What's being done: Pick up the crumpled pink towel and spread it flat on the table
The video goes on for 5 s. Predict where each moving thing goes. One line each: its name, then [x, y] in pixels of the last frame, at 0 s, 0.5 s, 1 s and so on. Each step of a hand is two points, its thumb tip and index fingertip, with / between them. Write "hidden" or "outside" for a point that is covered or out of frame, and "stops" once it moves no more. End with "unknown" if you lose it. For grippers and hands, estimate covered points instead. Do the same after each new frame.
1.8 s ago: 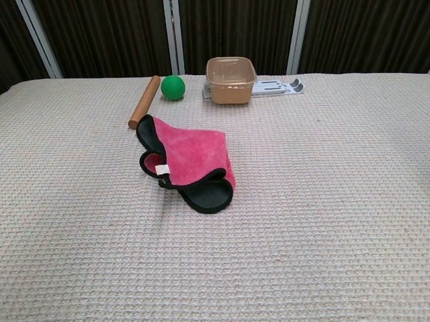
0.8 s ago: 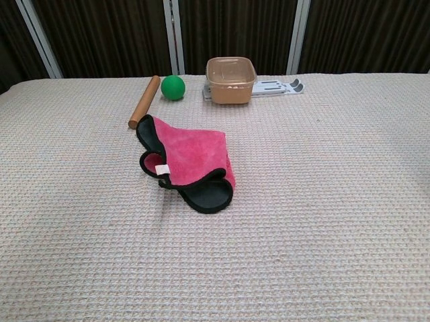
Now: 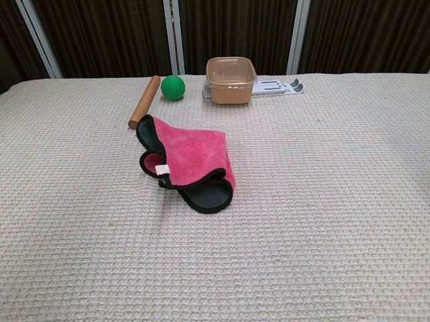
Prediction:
pink towel with black trim: [189, 162] [189, 162] [189, 162] [189, 162] [189, 162] [189, 162] [189, 162] [191, 161] [202, 130] [252, 100] [325, 83]
left robot hand: outside outside [88, 154]/[100, 119] [119, 171]/[132, 140] [150, 190]/[164, 162] [160, 191]/[169, 170] [165, 183]/[167, 175] [175, 153]/[174, 148] outside outside outside

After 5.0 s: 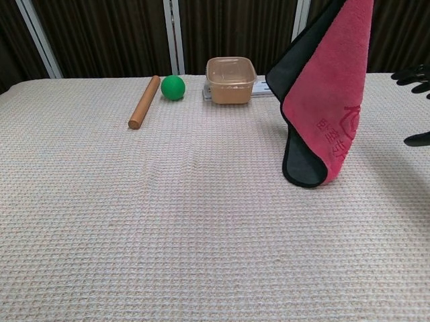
pink towel with black trim: [325, 83] [259, 59] [266, 70] [309, 85] [345, 93] [343, 92] [340, 91] [337, 93] [339, 93] [341, 94] [341, 96]
right robot hand: [404, 142]/[392, 77] [418, 142]/[405, 77] [428, 141]/[418, 76] [408, 143]/[401, 86] [382, 142]/[381, 97] [377, 141]/[379, 117] [377, 145]/[378, 142] [365, 151]/[365, 140] [359, 153]/[359, 136] [355, 151]/[356, 137] [351, 146]/[351, 140]

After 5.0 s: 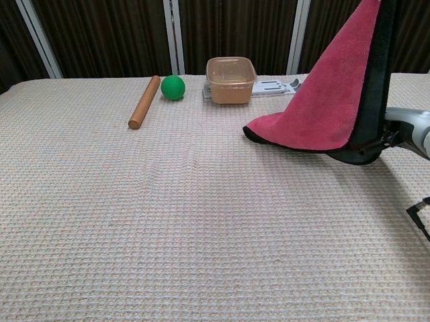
pink towel with black trim: [341, 96] [337, 90] [331, 80] [318, 63] [287, 61] [277, 54] [294, 77] [299, 117] [290, 153] [291, 167] [286, 182]
left robot hand: outside outside outside outside outside outside [187, 55]/[187, 48] [168, 87]/[166, 80] [141, 135]/[138, 130] [140, 153]/[137, 148] [124, 164]/[121, 159]
right robot hand: [351, 146]/[351, 140] [373, 135]/[372, 130] [394, 115]/[392, 109] [387, 59]/[386, 53] [365, 9]/[364, 5] outside [386, 79]/[386, 72] [388, 113]/[387, 105] [391, 165]/[390, 155] [396, 182]/[396, 171] [399, 203]/[397, 189]

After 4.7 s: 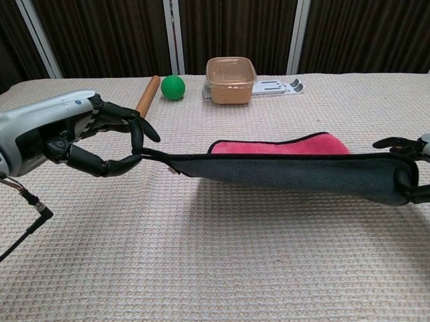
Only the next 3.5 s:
pink towel with black trim: [293, 171] [282, 190] [284, 200] [286, 206] [286, 210] [285, 219] [286, 227] [291, 236]
left robot hand: [140, 158]/[137, 152] [113, 168]/[110, 164] [124, 195]/[120, 191] [136, 211]/[132, 207] [138, 219]/[135, 214] [138, 242]/[138, 223] [128, 239]/[143, 198] [98, 208]/[120, 160]
right robot hand: [399, 186]/[399, 174] [399, 214]/[396, 199] [394, 230]/[392, 215] [394, 243]/[392, 227] [397, 250]/[395, 234] [389, 259]/[377, 228] [407, 274]/[372, 203] [426, 246]/[415, 171]

